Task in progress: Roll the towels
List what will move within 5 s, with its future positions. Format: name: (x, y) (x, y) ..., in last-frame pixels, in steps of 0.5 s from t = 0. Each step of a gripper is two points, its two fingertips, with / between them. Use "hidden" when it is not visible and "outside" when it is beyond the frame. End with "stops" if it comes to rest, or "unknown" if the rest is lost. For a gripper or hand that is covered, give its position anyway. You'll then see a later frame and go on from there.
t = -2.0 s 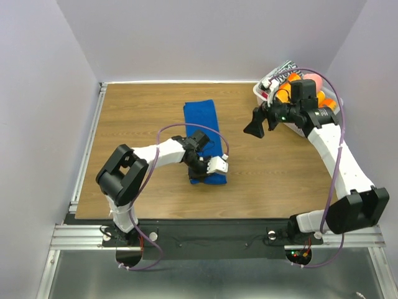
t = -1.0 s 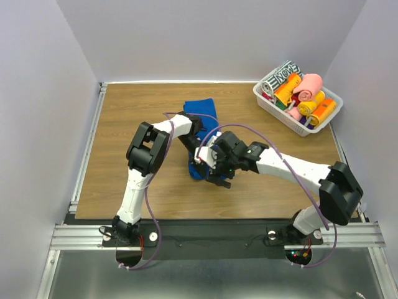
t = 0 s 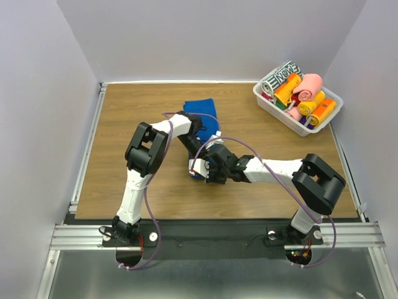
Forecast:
robot's left gripper: (204, 174)/(205, 176) (184, 143)/(185, 149) (165, 144)/(168, 154) (185, 163)/(184, 180) (192, 163)/(189, 178) (196, 165)/(195, 170) (199, 174)/(198, 178) (202, 173)/(202, 175) (202, 173)/(202, 174) (202, 172)/(202, 174) (196, 168)/(197, 173)
robot's right gripper: (209, 179)/(209, 179) (204, 175)/(204, 175) (203, 172)/(203, 172) (199, 172)/(199, 172) (201, 170)/(201, 170) (201, 169)/(201, 169) (225, 130)/(232, 127) (245, 148)/(254, 134) (217, 182)/(219, 160) (208, 178)/(209, 164) (206, 174)/(206, 171)

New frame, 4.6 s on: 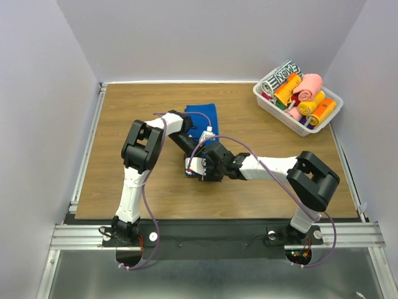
blue towel: (203, 140) (203, 142) (203, 145) (202, 145) (202, 146) (202, 146) (203, 148) (206, 148) stops
robot's left gripper: (201, 172)/(202, 174) (191, 164)/(192, 169) (149, 135)/(159, 147) (172, 153)/(177, 174) (192, 169)/(189, 190) (198, 168)/(196, 183) (200, 172)/(199, 176) (203, 176)/(202, 181) (205, 174)/(204, 177) (205, 172)/(205, 174) (205, 172)/(205, 173)
robot's right gripper: (208, 177)/(208, 167) (206, 175)/(206, 171) (205, 177)/(205, 174) (204, 176)/(204, 175) (203, 175)/(203, 175) (204, 176)/(205, 176) (205, 174)/(206, 174) (217, 137)/(223, 137) (240, 142)/(248, 133) (227, 175)/(232, 155) (211, 182)/(213, 162)

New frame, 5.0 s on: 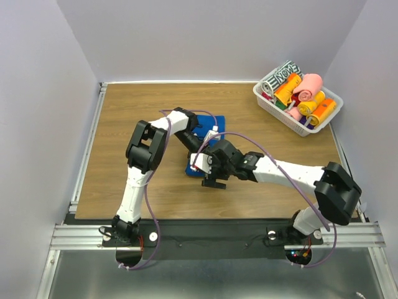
robot's left gripper: (205, 172)/(205, 173) (205, 171)/(205, 173) (194, 153)/(195, 160) (174, 141)/(182, 157) (198, 153)/(198, 174) (205, 160)/(201, 180) (209, 165)/(205, 183) (206, 171)/(205, 179) (206, 171)/(205, 178) (209, 170)/(209, 176) (210, 170)/(211, 174)
robot's right gripper: (211, 182)/(213, 162) (210, 177)/(210, 168) (209, 173)/(210, 169) (207, 172)/(207, 170) (209, 172)/(209, 172) (210, 174)/(211, 174) (211, 174)/(211, 174) (211, 171)/(213, 172) (212, 151)/(219, 152) (242, 128)/(250, 123) (230, 170)/(235, 153)

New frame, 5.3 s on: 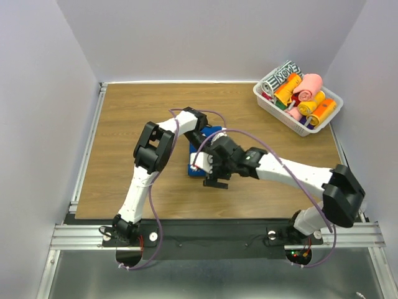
blue towel: (206, 151) (206, 152) (206, 152) (206, 152) (206, 153) (204, 155) (203, 157) (202, 159) (203, 159) (207, 157) (208, 156)
robot's left gripper: (210, 172)/(211, 175) (210, 172)/(210, 175) (210, 172)/(210, 175) (210, 172)/(210, 175) (209, 171)/(209, 175) (187, 141)/(189, 150) (172, 149)/(177, 167) (193, 162)/(192, 182) (199, 165)/(198, 175) (203, 169)/(202, 175) (205, 165)/(205, 170)
robot's right gripper: (214, 182)/(215, 162) (208, 182)/(209, 162) (216, 176)/(220, 157) (219, 179)/(221, 160) (220, 172)/(220, 170) (219, 176)/(219, 173) (215, 177)/(216, 174) (214, 178)/(215, 176) (217, 178)/(217, 176) (225, 164)/(229, 156) (240, 156)/(247, 139)

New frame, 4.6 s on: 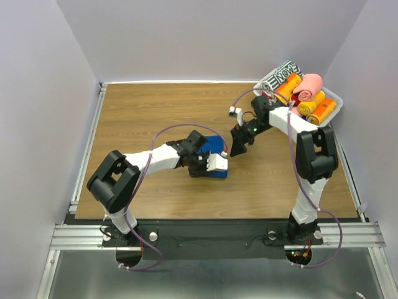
blue towel: (208, 157) (208, 156) (207, 155) (206, 154) (203, 157) (197, 163) (194, 168) (193, 170) (195, 169) (195, 166) (194, 164)
robot's left gripper: (204, 168)/(203, 174) (205, 165)/(205, 170) (205, 165)/(205, 168) (205, 165)/(205, 169) (199, 165)/(200, 172) (164, 139)/(171, 152) (173, 163)/(175, 184) (185, 169)/(182, 189) (189, 172)/(189, 179) (191, 169)/(191, 176) (191, 167)/(191, 170)
robot's right gripper: (230, 156)/(235, 147) (241, 157)/(248, 138) (224, 175)/(226, 154) (219, 176)/(219, 158) (215, 171)/(215, 167) (210, 176)/(210, 173) (202, 181)/(203, 179) (202, 182)/(203, 182) (206, 176)/(207, 177) (223, 148)/(229, 150) (231, 153)/(239, 141)

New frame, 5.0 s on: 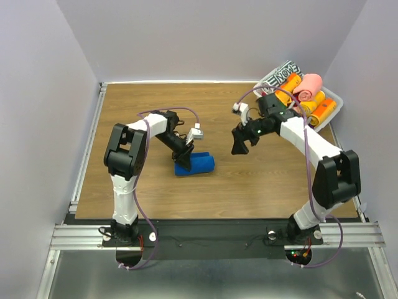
blue towel: (194, 164) (194, 163) (193, 163) (192, 162) (195, 165) (200, 168) (200, 169) (200, 169) (202, 169) (206, 166) (206, 164)
robot's left gripper: (191, 167)/(191, 170) (191, 167)/(192, 169) (192, 166)/(192, 169) (180, 148)/(183, 157) (165, 135)/(169, 154) (185, 151)/(184, 171) (189, 156)/(187, 176) (194, 159)/(190, 179) (194, 164)/(193, 173) (200, 162)/(199, 171) (200, 162)/(199, 169)
robot's right gripper: (231, 153)/(239, 141) (208, 170)/(210, 149) (204, 176)/(203, 158) (201, 168)/(201, 164) (204, 169)/(205, 165) (209, 176)/(209, 174) (210, 176)/(210, 174) (210, 176)/(210, 174) (212, 176)/(212, 174) (236, 158)/(242, 145) (228, 170)/(232, 148)

